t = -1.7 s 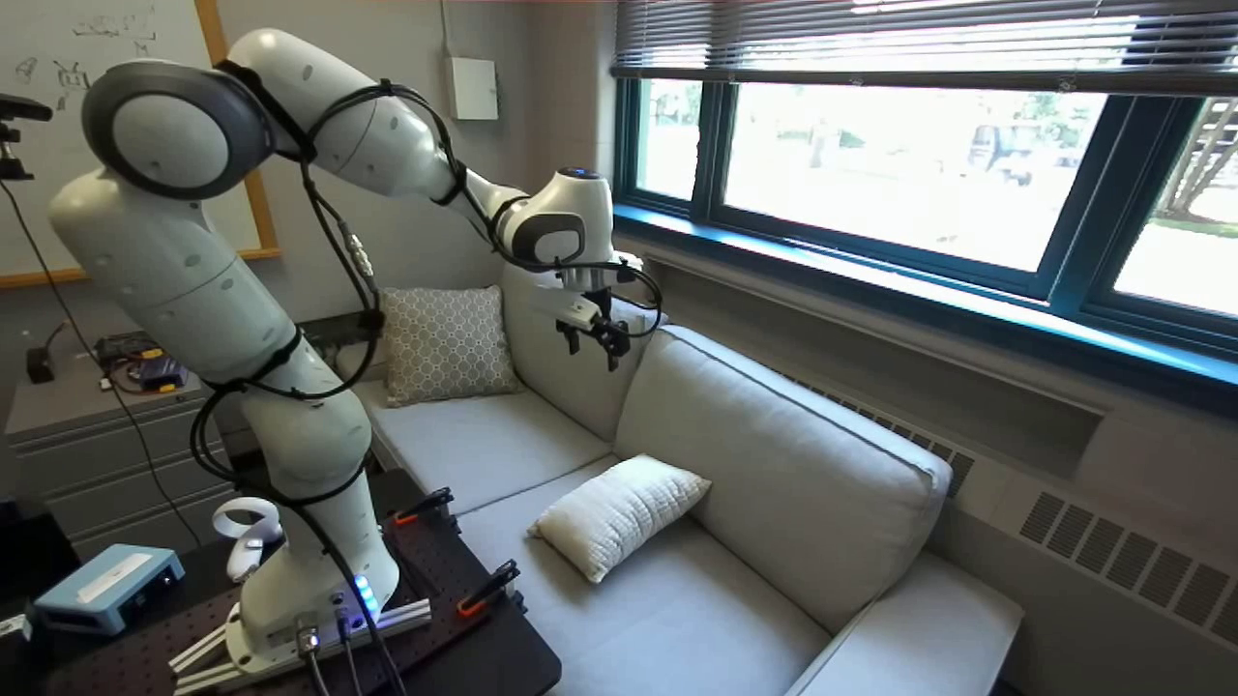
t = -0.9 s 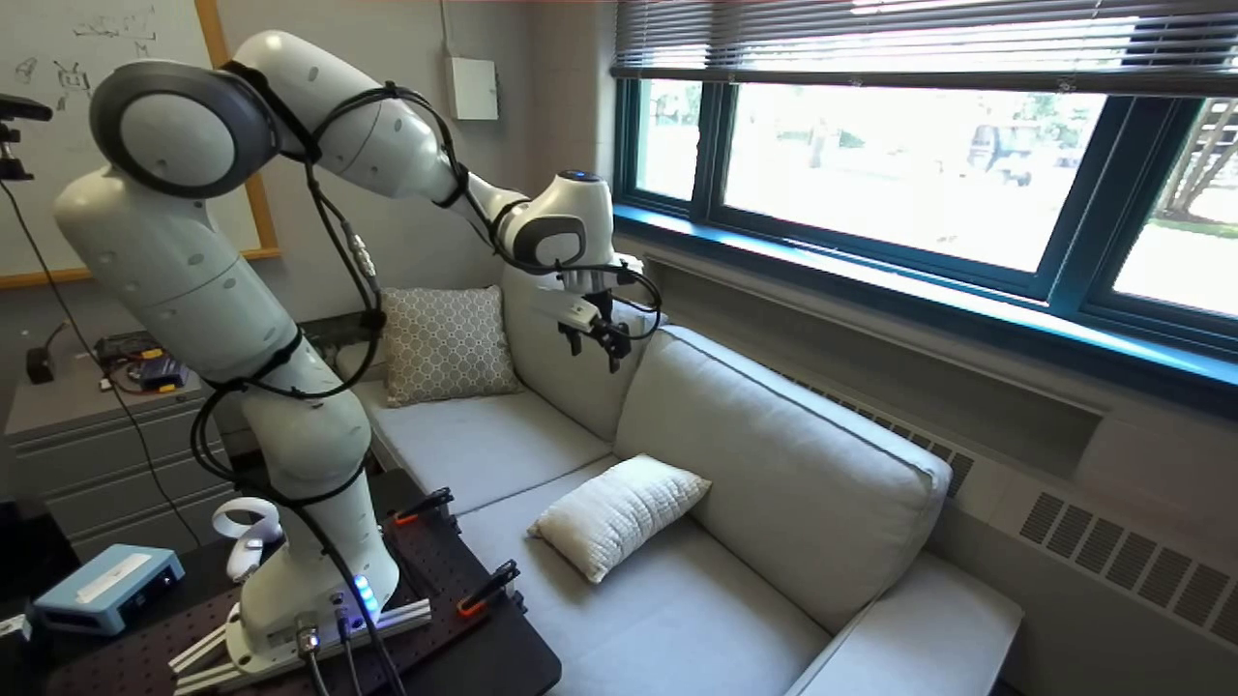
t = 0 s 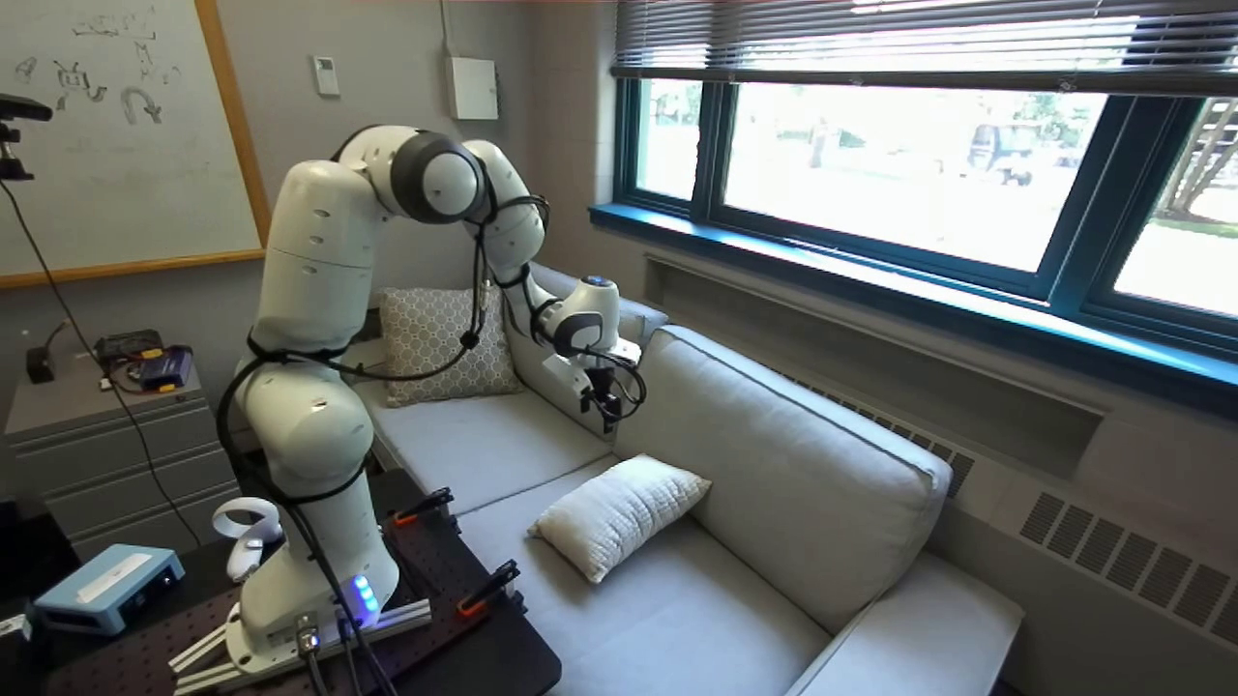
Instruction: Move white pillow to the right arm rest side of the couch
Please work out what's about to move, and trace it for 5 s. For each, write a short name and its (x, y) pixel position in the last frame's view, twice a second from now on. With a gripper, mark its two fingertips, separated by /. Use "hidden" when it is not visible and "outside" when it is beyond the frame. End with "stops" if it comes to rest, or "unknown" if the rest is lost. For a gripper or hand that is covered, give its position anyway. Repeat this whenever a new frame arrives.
white pillow: (617, 514) (617, 514) (617, 514) (617, 514) (617, 516) (618, 516) (620, 513) (621, 509) (621, 504) (642, 501) (666, 513)
gripper: (609, 431)/(587, 412) (612, 434)/(590, 415) (622, 466)/(602, 447) (637, 504)/(620, 481) (635, 518)/(620, 492) (633, 526)/(623, 507) (634, 510)/(631, 506) (634, 500)/(632, 497) (639, 486)/(638, 483) (651, 475)/(651, 473) (655, 485)/(655, 483)

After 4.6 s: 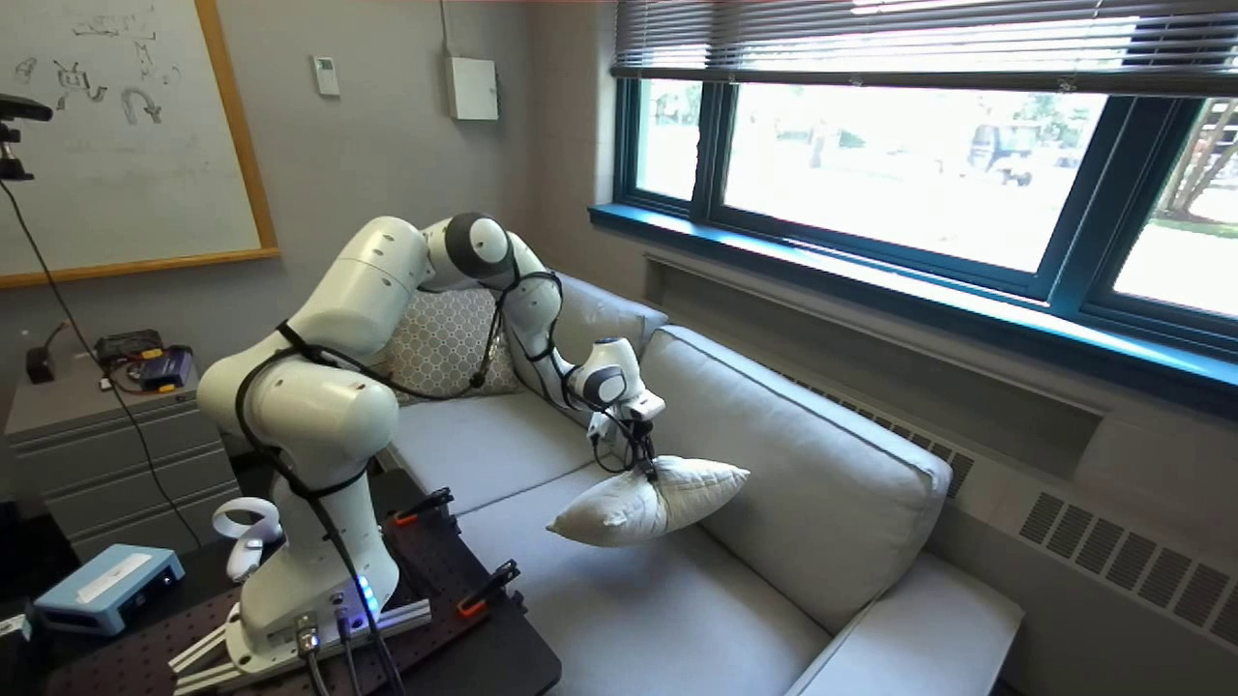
white pillow: (648, 501) (669, 516) (684, 533) (706, 557) (733, 592) (751, 629) (765, 642) (775, 635) (776, 643) (780, 647) (783, 632)
gripper: (654, 476)/(654, 474) (656, 488)/(657, 486) (677, 500)/(677, 498) (710, 526)/(708, 524) (745, 555)/(743, 554) (759, 599)/(757, 598) (776, 613)/(774, 612) (781, 603)/(779, 602) (778, 615)/(776, 614) (786, 628)/(784, 627) (790, 598)/(789, 597)

